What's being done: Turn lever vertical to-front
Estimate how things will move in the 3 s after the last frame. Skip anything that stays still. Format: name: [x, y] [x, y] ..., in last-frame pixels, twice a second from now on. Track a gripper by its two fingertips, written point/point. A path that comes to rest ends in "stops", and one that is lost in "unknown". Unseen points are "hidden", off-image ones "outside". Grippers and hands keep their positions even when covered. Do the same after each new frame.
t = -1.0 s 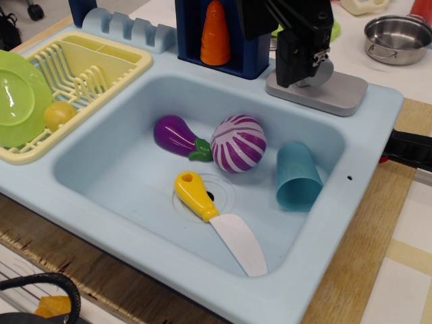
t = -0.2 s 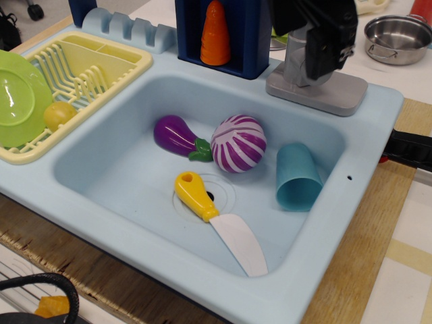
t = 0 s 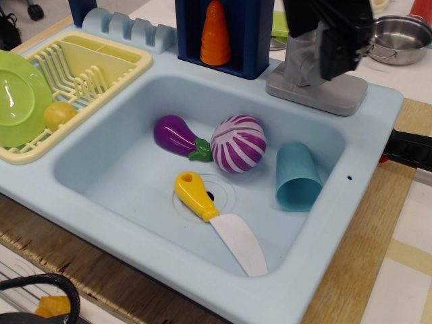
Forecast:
gray faucet lever: [317, 58] [317, 58] [317, 59] [312, 62] [308, 66] stops
black robot gripper: [327, 79]/[294, 36] [326, 67]/[305, 40] [317, 59]/[305, 47] [306, 66]/[294, 55] [293, 78]/[280, 67] [277, 104]/[264, 95] [222, 211]/[211, 204]

